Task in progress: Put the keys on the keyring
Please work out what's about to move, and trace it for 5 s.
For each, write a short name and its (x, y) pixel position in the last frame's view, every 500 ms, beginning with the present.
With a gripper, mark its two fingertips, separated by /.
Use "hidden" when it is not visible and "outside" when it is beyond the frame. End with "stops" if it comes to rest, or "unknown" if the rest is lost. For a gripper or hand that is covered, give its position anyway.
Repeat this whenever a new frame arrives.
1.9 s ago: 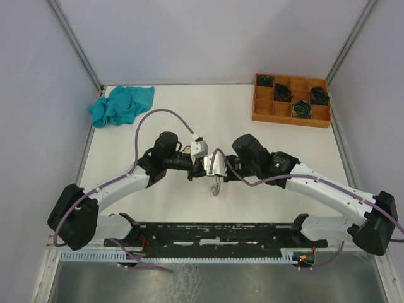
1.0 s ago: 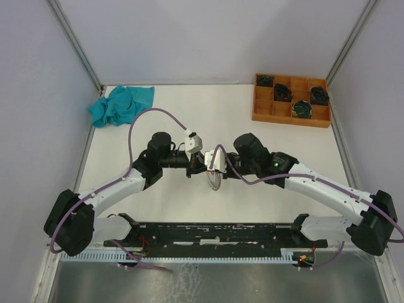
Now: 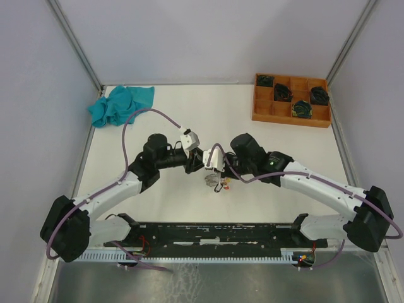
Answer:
large metal keyring with tagged keys: (214, 178) (215, 174) (221, 170) (228, 156) (227, 172) (229, 174) stops
robot's left gripper: (211, 157)/(212, 161) (209, 156)/(212, 162) (203, 154)/(207, 159) (195, 147)/(200, 152) (194, 146)/(199, 151) (194, 146)/(199, 151) (188, 143)/(194, 148) (181, 142)/(187, 147) stops
robot's right gripper: (219, 170)/(219, 170) (222, 166)/(222, 166) (227, 154)/(227, 154) (232, 147)/(232, 147) (238, 179)/(238, 179) (243, 181)/(243, 181) (243, 179)/(249, 176) (236, 191)/(242, 188) (237, 195)/(242, 192) (244, 189)/(244, 189) (238, 195)/(244, 191)

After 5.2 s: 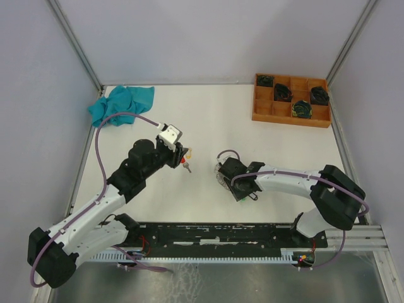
large metal keyring with tagged keys: (230, 175) (230, 176) (230, 176) (231, 175) (232, 173) (236, 169) (237, 172) (234, 173) (231, 174) stops
robot's left gripper: (180, 143)/(187, 148) (180, 143)/(187, 148) (180, 144)/(187, 148) (181, 144)/(187, 149) (181, 144)/(187, 149) (182, 145)/(188, 150) (190, 149)/(195, 153) (201, 168)/(205, 170) (211, 174)/(214, 176) (216, 180)/(219, 181) (218, 180)/(222, 181)
robot's right gripper: (238, 196)/(244, 193) (249, 189)/(252, 187) (241, 188)/(246, 185) (235, 192)/(239, 189) (235, 191)/(239, 189) (239, 188)/(239, 188) (236, 184)/(236, 184) (229, 184)/(229, 184) (227, 182)/(227, 182) stops

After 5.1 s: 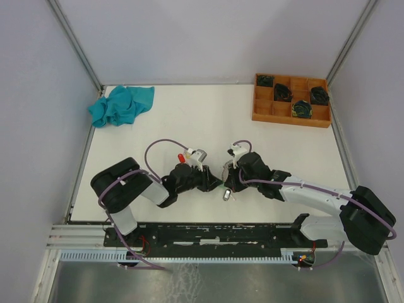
large metal keyring with tagged keys: (229, 174) (229, 174) (229, 175) (229, 181) (232, 182) (231, 182) (231, 181) (231, 181) (226, 177) (224, 172) (222, 169)
robot's left gripper: (219, 180)/(222, 181) (223, 180)/(225, 181) (221, 179)/(221, 179) (220, 175)/(220, 175) (208, 181)/(210, 181) (191, 182)/(194, 183) (188, 182)/(192, 183) (189, 183)/(193, 184) (200, 175)/(204, 177) (205, 163)/(210, 167) (210, 170)/(214, 173)
robot's right gripper: (225, 184)/(225, 184) (224, 183)/(224, 183) (224, 184)/(224, 184) (229, 187)/(231, 186) (223, 185)/(228, 182) (216, 186)/(220, 182) (220, 185)/(224, 182) (222, 181)/(222, 181) (223, 174)/(223, 174) (224, 168)/(224, 168) (221, 164)/(221, 164)

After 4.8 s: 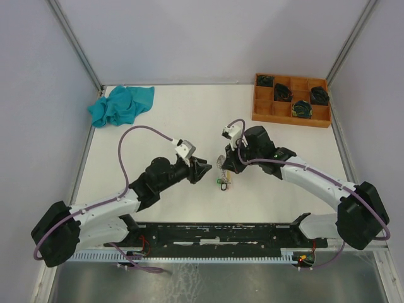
large metal keyring with tagged keys: (223, 169) (221, 169) (220, 169) (219, 168) (220, 170) (225, 177) (224, 177) (224, 179) (224, 181) (224, 182) (218, 177)
robot's left gripper: (207, 162)/(211, 165) (215, 169)/(217, 171) (215, 170)/(218, 171) (216, 169)/(218, 170) (217, 169)/(217, 169) (217, 170)/(217, 170) (216, 170)/(216, 170) (215, 171)/(215, 171) (215, 172)/(215, 172) (214, 172)/(214, 172) (210, 166)/(212, 168)
robot's right gripper: (222, 166)/(222, 166) (220, 165)/(220, 165) (219, 166)/(219, 166) (218, 165)/(218, 165) (217, 165)/(217, 165) (218, 169)/(222, 167) (224, 172)/(228, 169) (216, 168)/(218, 165) (215, 171)/(217, 169) (216, 171)/(216, 171) (215, 164)/(215, 164)

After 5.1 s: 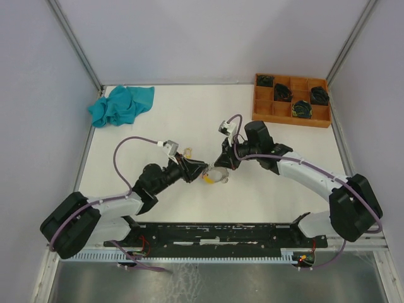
large metal keyring with tagged keys: (216, 175) (215, 160) (212, 156) (212, 155) (208, 158) (207, 162) (206, 165) (206, 169) (205, 172) (203, 176) (204, 177)
robot's left gripper: (204, 161)/(207, 163) (198, 140)/(200, 142) (204, 144)/(206, 147) (207, 150)/(208, 152) (204, 149)/(205, 152) (204, 151)/(205, 154) (206, 155)/(206, 156) (205, 158)/(205, 158) (202, 162)/(202, 162) (201, 170)/(201, 170) (202, 173)/(202, 173)
robot's right gripper: (215, 163)/(215, 163) (216, 149)/(216, 149) (214, 142)/(214, 142) (211, 143)/(211, 143) (209, 147)/(209, 147) (208, 152)/(208, 152) (207, 154)/(207, 154) (208, 157)/(208, 157) (216, 164)/(218, 156) (216, 169)/(218, 161) (208, 173)/(209, 167)

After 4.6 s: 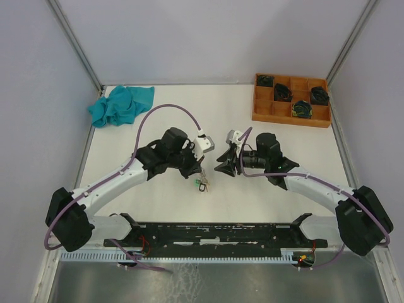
robot's right gripper: (215, 168)/(217, 160) (207, 173)/(208, 168) (204, 173)/(204, 168) (203, 173)/(203, 171) (204, 175)/(204, 175) (206, 172)/(206, 172) stops

